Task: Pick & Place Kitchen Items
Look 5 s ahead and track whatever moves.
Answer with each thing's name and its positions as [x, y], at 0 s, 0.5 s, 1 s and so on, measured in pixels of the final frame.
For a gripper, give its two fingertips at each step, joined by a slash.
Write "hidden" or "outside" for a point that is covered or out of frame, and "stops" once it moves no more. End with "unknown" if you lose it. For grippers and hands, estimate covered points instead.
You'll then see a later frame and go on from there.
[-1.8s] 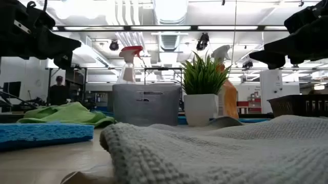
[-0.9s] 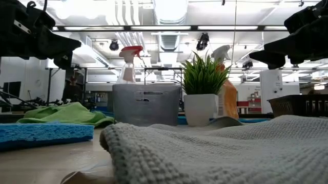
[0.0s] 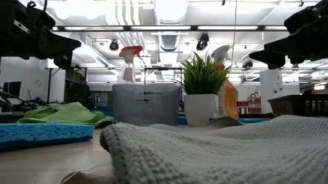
robot's left gripper: [80, 45]/[80, 45] [80, 45]/[80, 45] [80, 45]/[80, 45] [80, 45]/[80, 45] [81, 44]/[81, 44] [81, 45]/[81, 45] [82, 47]/[81, 47] [86, 51]/[76, 41] [87, 49]/[75, 38] [87, 51]/[75, 40] [88, 57]/[77, 47]
robot's right gripper: [263, 49]/[250, 56] [263, 49]/[250, 56] [259, 50]/[248, 53] [258, 44]/[248, 55] [255, 27]/[247, 40] [256, 24]/[247, 38] [253, 31]/[244, 44] [234, 43]/[227, 58] [199, 13]/[202, 25] [178, 21]/[183, 31] [149, 28]/[153, 36]

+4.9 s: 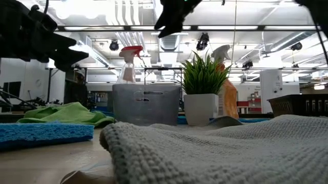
clear spray bottle with red trigger: [128, 84] [128, 84] [128, 84] [128, 84] [128, 83] [126, 77] [146, 46] [134, 42] [128, 38] [138, 42] [142, 68]
robot's right gripper: [154, 28]/[158, 36] [146, 35]/[150, 42] [134, 44]/[139, 51] [130, 48]/[134, 53] [131, 49]/[133, 52] [132, 40]/[133, 41] [153, 8]/[153, 10] outside outside outside/[155, 2] [148, 25]/[149, 28]

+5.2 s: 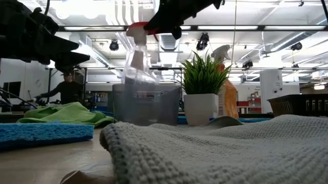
orange spray bottle with white trigger: [224, 84] [224, 84] [224, 84] [224, 84] [224, 84] [224, 84] [224, 84] [223, 84] [212, 67] [194, 38] [170, 11]
robot's right gripper: [146, 31]/[147, 33] [146, 29]/[151, 38] [155, 15]/[159, 26] [166, 24]/[172, 31] [193, 35]/[200, 40] [207, 43]/[214, 46] [214, 52]/[221, 53] [215, 59]/[220, 60] [217, 55]/[219, 56] [206, 18]/[208, 20] outside

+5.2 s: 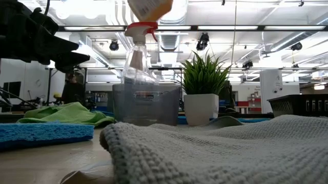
orange spray bottle with white trigger: [153, 2] hidden [133, 4] [147, 40] [154, 64] [154, 70] [154, 70] [154, 70] [155, 70] [153, 72] [152, 73]
robot's right gripper: outside outside outside [174, 3]/[171, 6] [173, 21]/[169, 23] [171, 24]/[166, 27] [166, 2]/[162, 10] [172, 17]/[169, 23] [171, 23]/[169, 25] [165, 20]/[164, 22] [151, 2]/[152, 7]

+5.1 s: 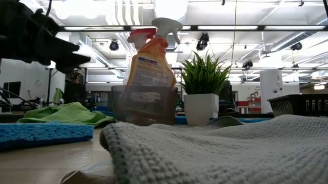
robot's left gripper: [90, 58]/[79, 49] [84, 36]/[64, 22] [71, 6]/outside [58, 2]/outside outside outside outside outside outside outside outside

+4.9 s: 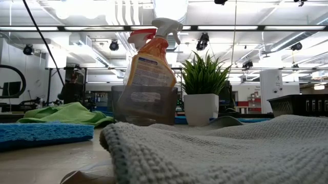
white labelled bottle: hidden hidden hidden [2, 49] [48, 43] [105, 35] [131, 44] [137, 65] [139, 82] [132, 83] [132, 83]
robot's left gripper: outside outside outside outside outside outside [128, 21]/[126, 19] [127, 54]/[126, 51] [131, 52]/[127, 47] [131, 37]/[127, 29] outside

